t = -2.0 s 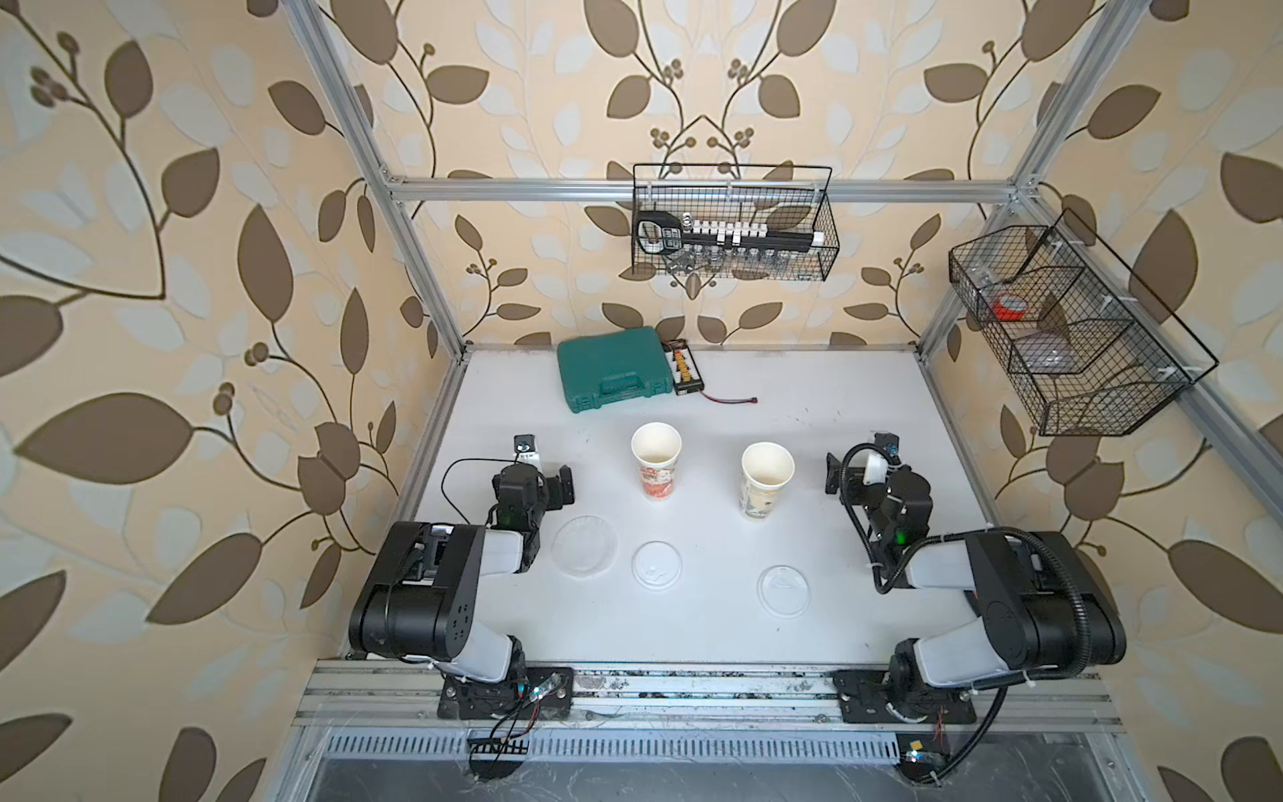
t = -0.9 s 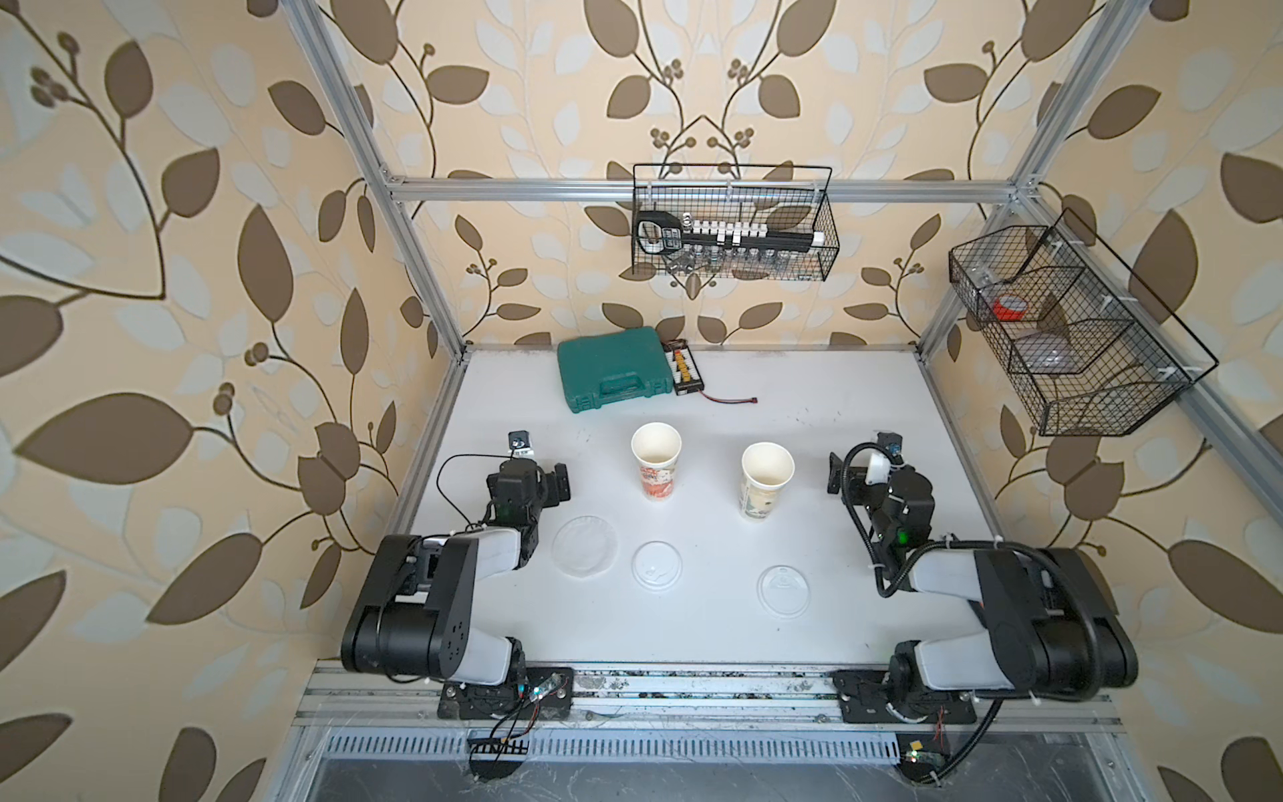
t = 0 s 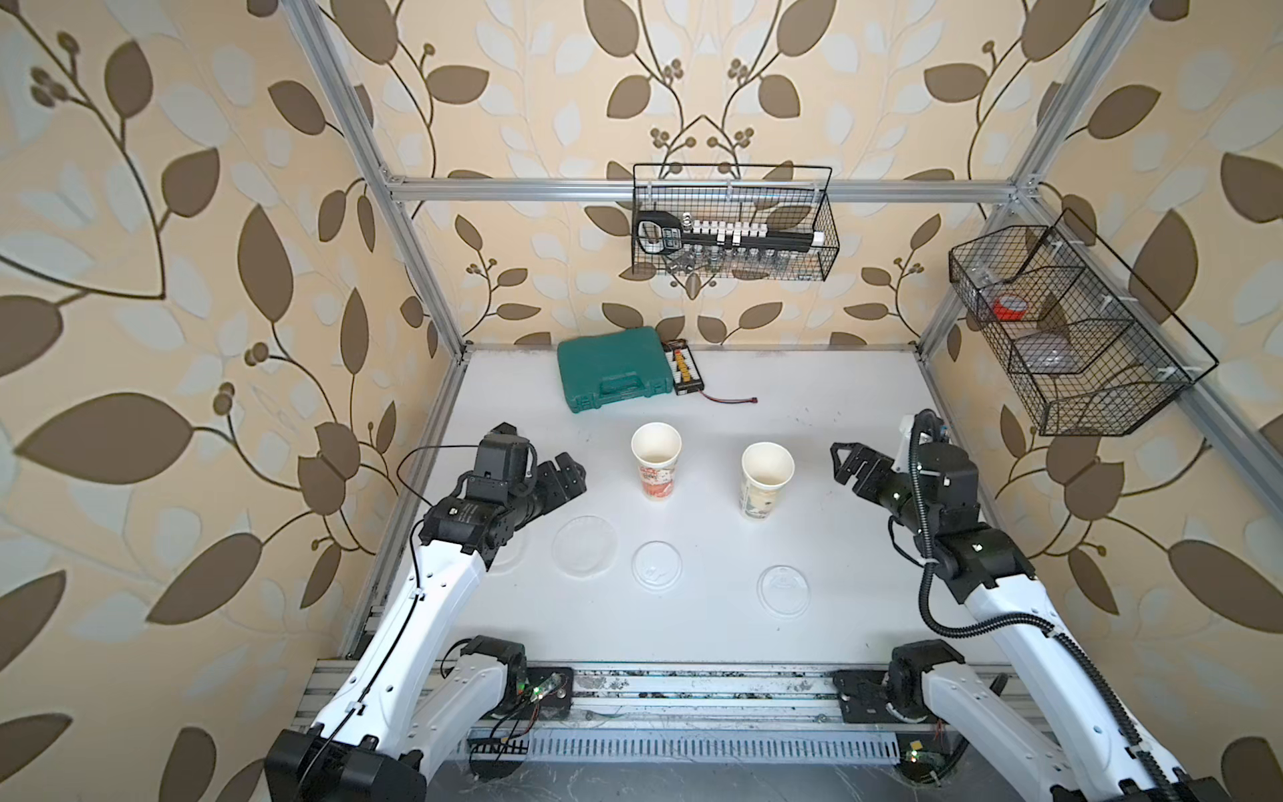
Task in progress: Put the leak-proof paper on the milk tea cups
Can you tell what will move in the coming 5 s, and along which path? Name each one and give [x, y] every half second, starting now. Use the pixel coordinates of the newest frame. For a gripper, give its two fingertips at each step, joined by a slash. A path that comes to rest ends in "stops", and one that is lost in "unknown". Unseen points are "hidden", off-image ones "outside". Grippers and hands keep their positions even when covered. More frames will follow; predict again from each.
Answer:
round translucent leak-proof paper: [583, 545] [583, 545] [585, 544] [587, 544] [584, 515] [580, 480] [669, 456] [764, 444] [771, 454] stops
robot's left gripper: [537, 495]/[580, 470] [555, 573]/[575, 550] [563, 580]/[574, 563] [565, 573]/[571, 564] [565, 563]/[565, 562] [564, 492]/[564, 492] [638, 431]/[639, 431] [747, 447]/[748, 447] [751, 460]/[751, 459] [751, 463]/[751, 462] [743, 474]/[743, 473]
robot's right gripper: [835, 447]/[879, 467] [767, 493]/[811, 496] [769, 491]/[814, 493] [769, 491]/[814, 493] [769, 490]/[814, 493] [770, 467]/[816, 470] [787, 460]/[838, 463] [830, 459]/[888, 468] stops

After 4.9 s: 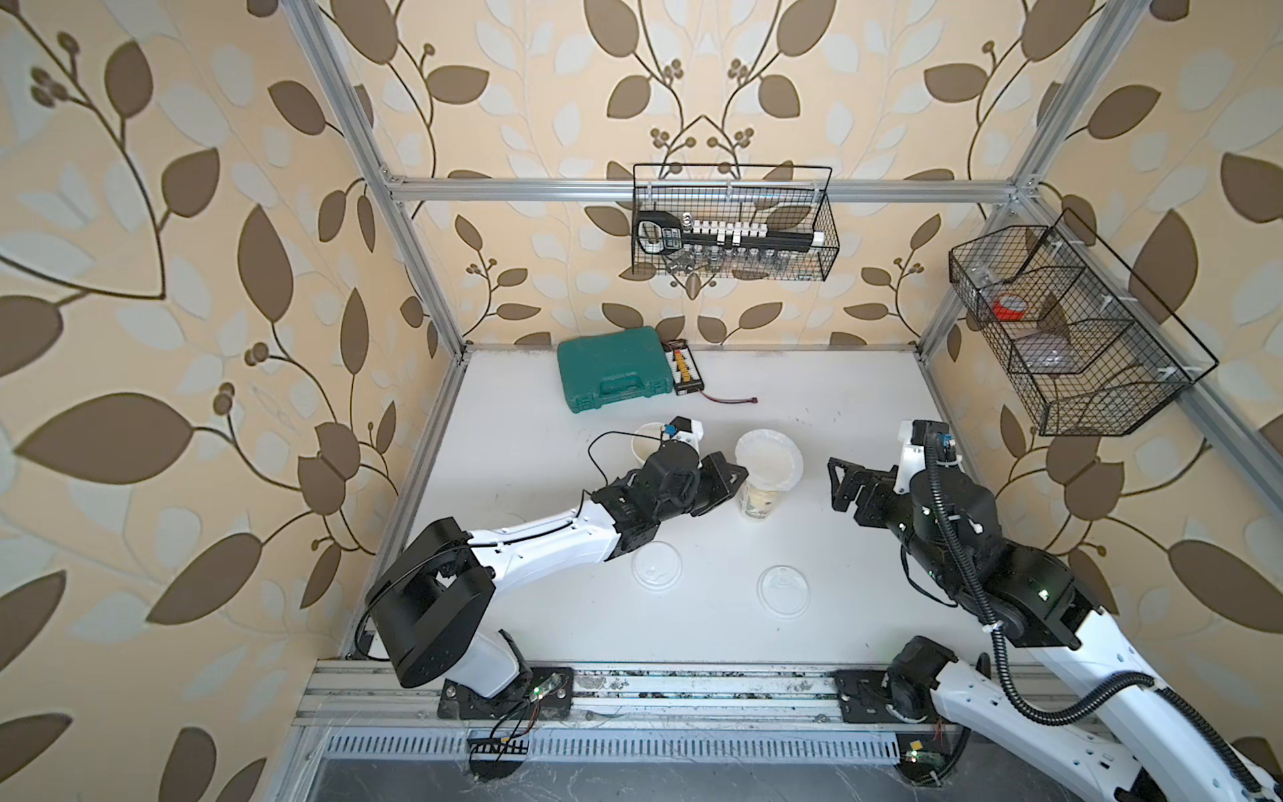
white plastic cup lid: [784, 587] [784, 587] [784, 587] [784, 587] [784, 587] [784, 587] [784, 587] [786, 585] [787, 584] [790, 552] [794, 499]
robot's left gripper: [745, 471]/[745, 471] [737, 481]/[744, 476] [728, 474]/[759, 457] [669, 457]/[713, 441] [619, 482]/[667, 466] stops
robot's right gripper: [831, 462]/[889, 470] [829, 463]/[886, 471] [816, 474]/[872, 478] [783, 546]/[836, 547] [763, 588]/[810, 583] [762, 602]/[810, 594] [763, 600]/[808, 592] [763, 597]/[805, 590] [767, 596]/[807, 589] [765, 557]/[809, 551] [781, 502]/[828, 497]

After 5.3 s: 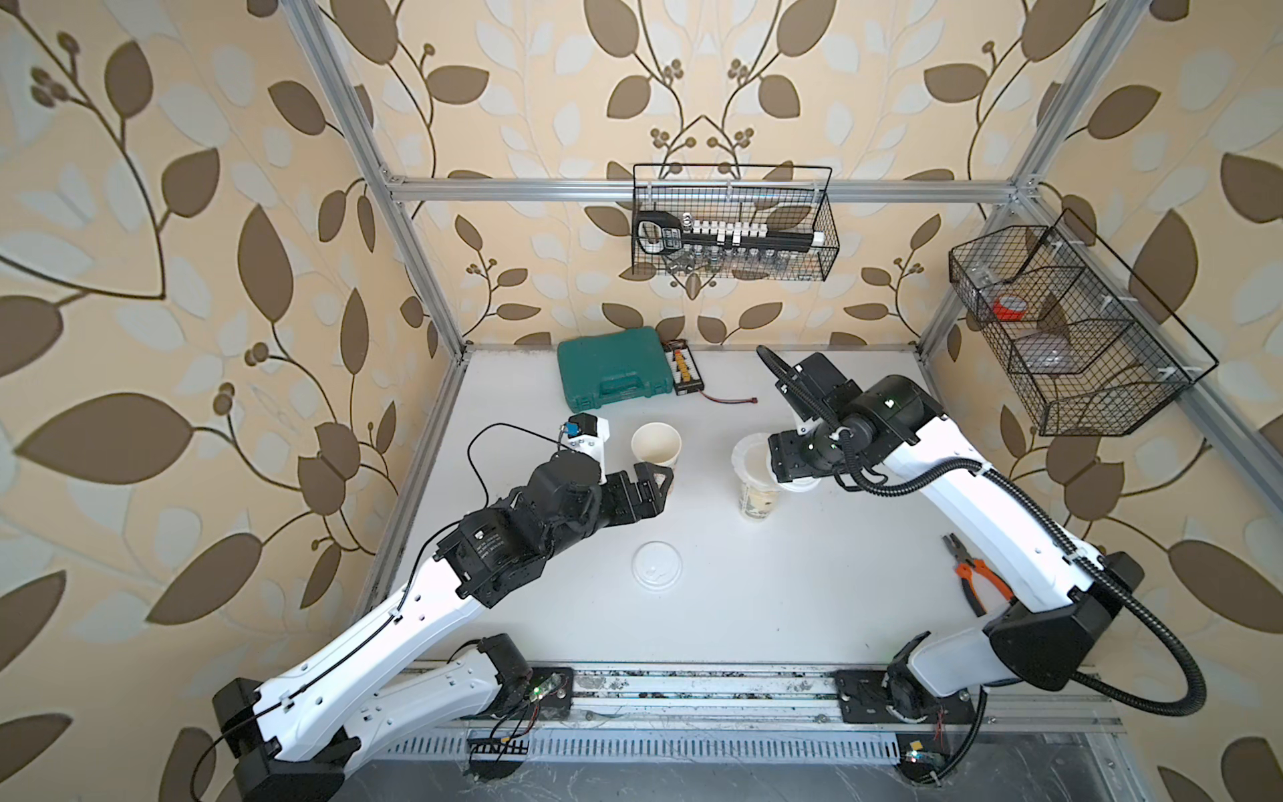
white plastic cup lid: [796, 467] [784, 464] [773, 462] stops
robot's left gripper: [621, 483]/[669, 473] [626, 483]/[674, 477] [626, 482]/[675, 477] [626, 482]/[675, 477] [626, 482]/[675, 477] [625, 481]/[675, 476] [625, 481]/[675, 476] [626, 481]/[675, 475] [676, 471]/[716, 467] [730, 472]/[752, 469] [735, 468]/[756, 466]
robot's right gripper: [776, 468]/[820, 461] [756, 458]/[797, 449] [755, 463]/[795, 454] [750, 467]/[790, 457] [750, 468]/[790, 457] [751, 468]/[791, 457] [750, 467]/[794, 456] [746, 462]/[795, 450] [790, 440]/[822, 442] [800, 440]/[815, 447] [795, 439]/[806, 443]

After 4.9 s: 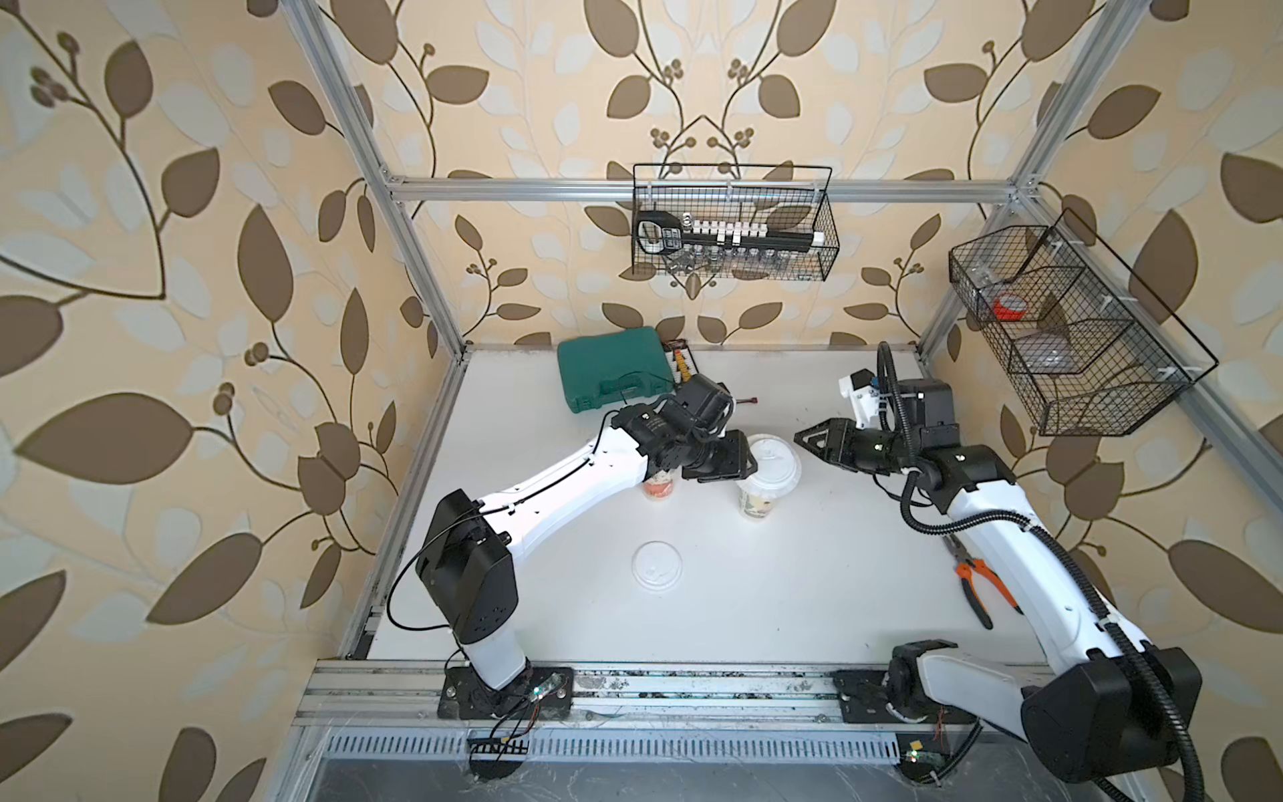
robot's right gripper: [796, 437]/[807, 442] [791, 446]/[802, 450] [785, 453]/[796, 456] [786, 454]/[795, 457] [784, 453]/[796, 458] [782, 447]/[792, 451] [782, 448]/[789, 450] stops

